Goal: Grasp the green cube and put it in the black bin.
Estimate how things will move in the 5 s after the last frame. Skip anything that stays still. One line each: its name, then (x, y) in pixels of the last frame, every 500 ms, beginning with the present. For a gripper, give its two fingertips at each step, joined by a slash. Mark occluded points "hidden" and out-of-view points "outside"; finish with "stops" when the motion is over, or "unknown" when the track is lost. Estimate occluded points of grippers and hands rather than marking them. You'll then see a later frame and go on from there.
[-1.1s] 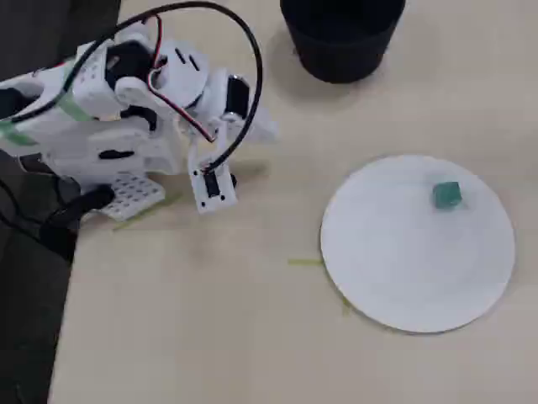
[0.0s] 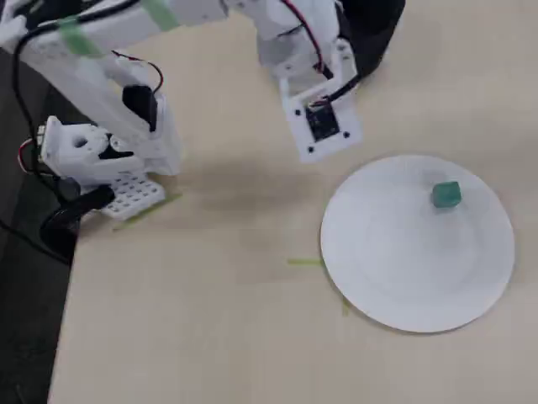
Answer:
green cube: (446, 194) (446, 194) hidden hidden hidden hidden (446, 194) (455, 163) (470, 121) hidden hidden
white robot gripper: (336, 103)/(341, 98) (402, 142)/(428, 131) (431, 178)/(471, 164) (433, 189)/(475, 178) (430, 196)/(472, 187) (431, 198)/(469, 191) (432, 199)/(464, 194) (443, 169)/(469, 162) (460, 128)/(484, 118) outside outside

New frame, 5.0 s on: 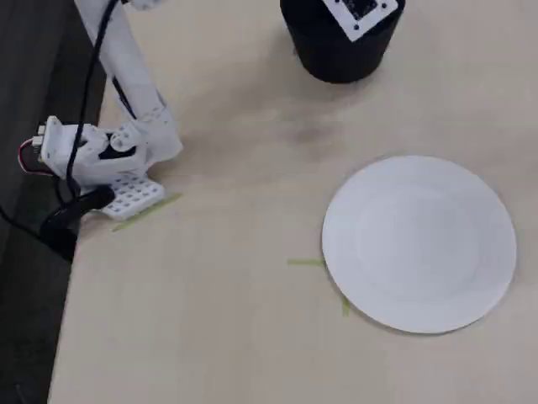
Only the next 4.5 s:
white robot gripper: outside outside outside (328, 86)/(332, 80) (286, 128)/(288, 122) (278, 142)/(281, 135) stops

